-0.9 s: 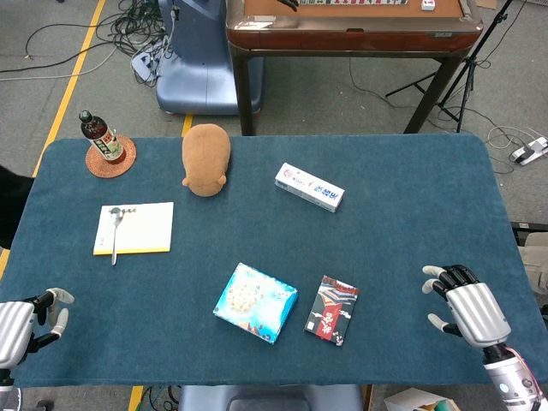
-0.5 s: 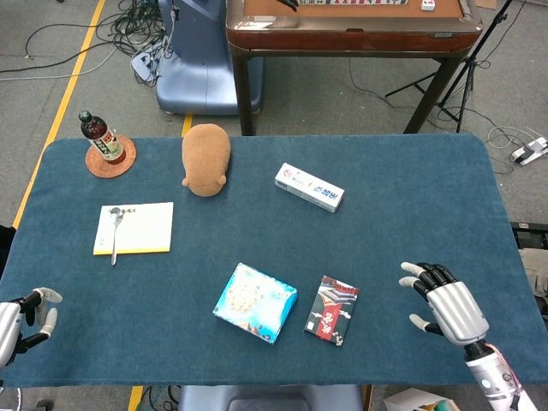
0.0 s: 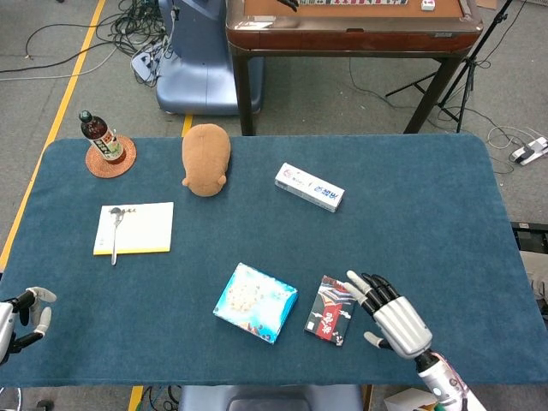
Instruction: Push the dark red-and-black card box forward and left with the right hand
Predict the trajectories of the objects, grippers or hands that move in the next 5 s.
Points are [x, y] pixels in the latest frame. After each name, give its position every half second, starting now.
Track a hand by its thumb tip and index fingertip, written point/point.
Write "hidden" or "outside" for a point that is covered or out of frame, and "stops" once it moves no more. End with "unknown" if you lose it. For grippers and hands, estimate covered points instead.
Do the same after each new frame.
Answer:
dark red-and-black card box: [331, 311] [331, 311] [331, 311] [331, 311] [332, 309] [337, 298] [341, 284] [345, 270] stops
left robot hand: [48, 309]/[55, 299] [41, 307]/[48, 297] [36, 307]/[44, 296] [34, 307]/[42, 296] [33, 307]/[40, 296] [33, 307]/[41, 297] [37, 307]/[44, 297] stops
right robot hand: [366, 335]/[345, 284] [343, 343]/[317, 298] [326, 347]/[297, 305] [320, 344]/[292, 304] [321, 339]/[296, 295] [325, 327]/[303, 282] [330, 313]/[311, 268] [337, 297]/[322, 249] [341, 296]/[325, 248] [366, 279]/[349, 232] [368, 273]/[353, 226]

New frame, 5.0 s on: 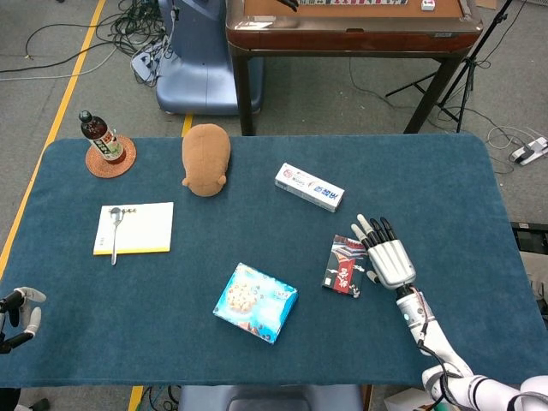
dark red-and-black card box: [346, 266] [342, 265] [331, 263] [320, 258] [310, 253] [300, 249] [294, 246] stops
left robot hand: [38, 308]/[45, 299] [38, 309]/[45, 299] [38, 309]/[45, 299] [36, 309]/[43, 299] [34, 310]/[42, 299] [33, 310]/[40, 300] [31, 310]/[39, 300] [32, 311]/[40, 301] [40, 308]/[47, 296] [52, 303]/[59, 289] [56, 302]/[63, 289]
right robot hand: [368, 273]/[353, 226] [363, 271]/[347, 225] [352, 270]/[334, 224] [340, 266]/[321, 220] [330, 262]/[310, 216] [320, 259]/[301, 211] [313, 255]/[296, 208] [315, 256]/[298, 208] [348, 268]/[333, 217] [410, 296]/[401, 239] [442, 319]/[438, 259]

